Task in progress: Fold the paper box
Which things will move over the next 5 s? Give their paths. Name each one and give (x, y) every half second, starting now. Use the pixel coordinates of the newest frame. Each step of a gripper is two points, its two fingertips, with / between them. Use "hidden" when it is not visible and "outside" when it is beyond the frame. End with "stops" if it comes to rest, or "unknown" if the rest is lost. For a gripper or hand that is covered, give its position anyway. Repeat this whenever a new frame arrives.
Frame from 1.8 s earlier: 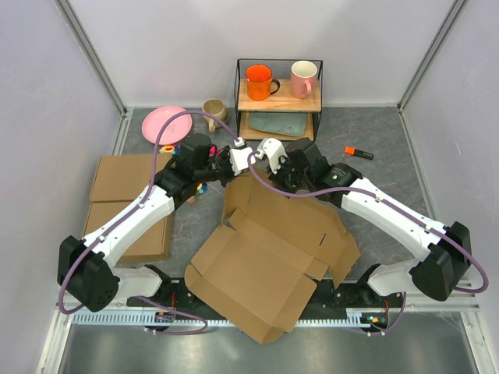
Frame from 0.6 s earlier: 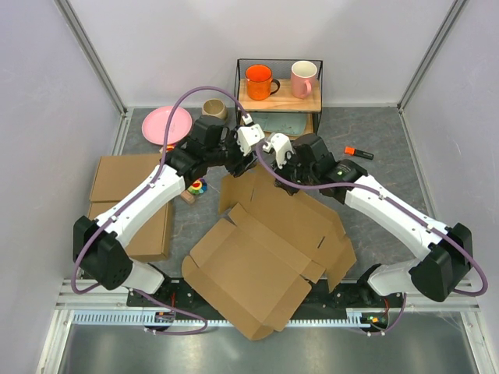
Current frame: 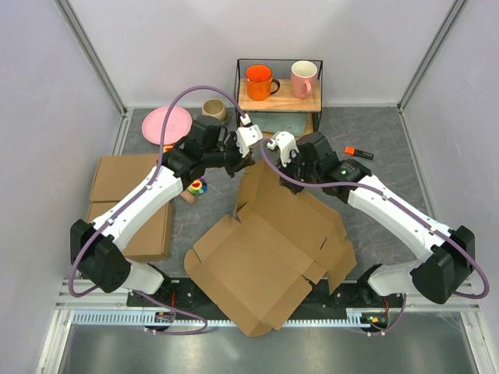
brown cardboard box blank: (270, 247) (267, 244) (267, 244) (268, 250) (269, 260) (270, 255) (270, 253) (269, 252) (268, 251) (265, 252) (266, 237)
robot's left gripper: (255, 163)/(255, 163) (257, 159)/(257, 159) (263, 156)/(263, 156) (271, 169)/(271, 169) (276, 180)/(279, 182) (253, 179)/(260, 185) (209, 183)/(225, 185) (213, 209)/(215, 208) (206, 196)/(227, 196) (207, 199)/(228, 199) (207, 195)/(228, 193)
robot's right gripper: (280, 182)/(280, 182) (278, 181)/(278, 181) (277, 178)/(277, 178) (285, 183)/(285, 183) (282, 189)/(282, 189) (279, 185)/(279, 185) (279, 184)/(279, 184) (277, 184)/(277, 184) (276, 184)/(276, 184) (268, 185)/(268, 185) (273, 169)/(273, 169)

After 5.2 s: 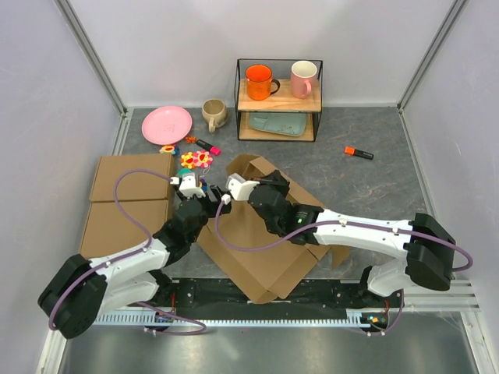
brown cardboard box blank: (267, 229) (269, 232) (269, 232) (270, 235) (271, 238) stops
robot's left gripper: (209, 194)/(229, 191) (220, 183)/(241, 183) (240, 181)/(240, 181) (243, 189)/(243, 189) (248, 195)/(248, 195) (246, 199)/(248, 200) (227, 196)/(236, 197) (213, 186)/(221, 182) (245, 177)/(252, 177) (249, 191)/(258, 193) (243, 187)/(254, 190)
robot's right gripper: (276, 170)/(276, 170) (278, 175)/(278, 175) (279, 174)/(279, 174) (280, 175)/(280, 175) (283, 179)/(283, 179) stops

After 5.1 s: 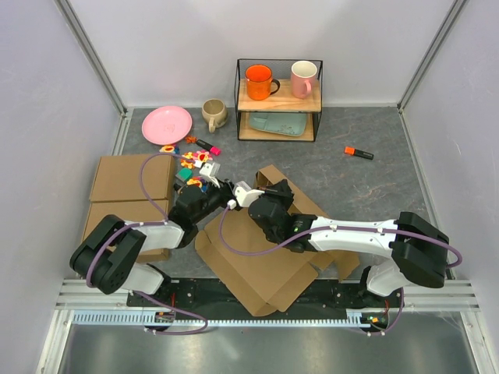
robot's left gripper: (242, 186)/(254, 191) (244, 188)/(258, 195) (246, 181)/(261, 189) (245, 181)/(260, 189) (242, 177)/(257, 187) (242, 177)/(258, 188) (243, 178)/(259, 191) (242, 180)/(259, 193) (242, 183)/(259, 197) (233, 180)/(249, 195) (232, 178)/(248, 194)

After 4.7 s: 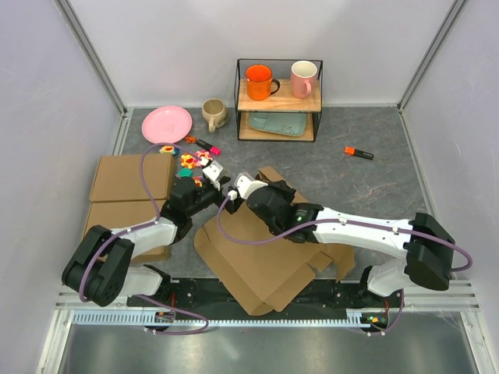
robot's left gripper: (232, 179)/(248, 194) (230, 175)/(246, 191) (242, 191)/(259, 210) (235, 195)/(256, 206) (237, 194)/(258, 204) (242, 188)/(264, 198) (232, 181)/(255, 188) (221, 179)/(244, 187) (211, 185)/(235, 190) (220, 177)/(241, 184) (234, 184)/(250, 196)

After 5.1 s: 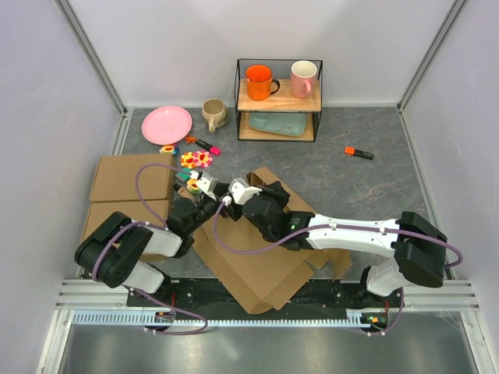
brown cardboard box blank: (266, 239) (266, 239) (265, 241) (264, 244) (264, 246) (267, 250) (268, 252) (268, 252) (269, 254) (268, 257) (276, 251)
robot's left gripper: (235, 184)/(251, 197) (241, 177)/(257, 188) (228, 168)/(244, 181) (224, 166)/(241, 180) (218, 166)/(236, 179) (206, 161)/(228, 167) (222, 188)/(245, 197) (214, 190)/(234, 196) (195, 182)/(210, 183) (207, 178)/(232, 182) (206, 170)/(228, 171)
robot's right gripper: (276, 183)/(276, 183) (276, 184)/(276, 184) (274, 184)/(274, 184) (270, 186)/(270, 186) (267, 185)/(267, 185) (273, 183)/(273, 183) (274, 183)/(274, 183) (276, 184)/(276, 184) (280, 186)/(280, 186) (285, 193)/(285, 193) (285, 184)/(285, 184)

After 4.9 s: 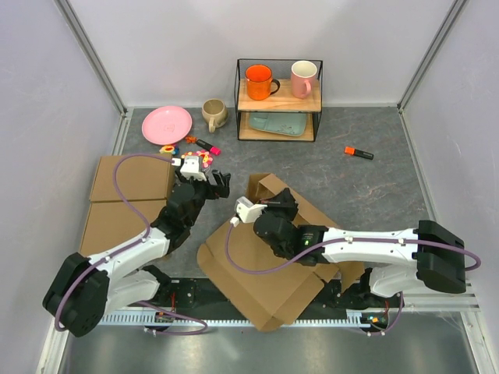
brown cardboard box blank: (275, 252) (279, 240) stops
robot's left gripper: (205, 172)/(228, 173) (219, 169)/(240, 172) (236, 170)/(252, 179) (245, 176)/(257, 188) (247, 180)/(258, 193) (251, 176)/(262, 187) (262, 175)/(271, 187) (272, 180)/(274, 184) (273, 180)/(275, 183) (272, 176)/(278, 187) (278, 177)/(282, 186)
robot's right gripper: (286, 188)/(286, 188) (287, 185)/(287, 185) (291, 184)/(291, 184) (291, 185)/(291, 185) (291, 184)/(291, 184) (292, 184)/(292, 184) (292, 184)/(292, 184) stops

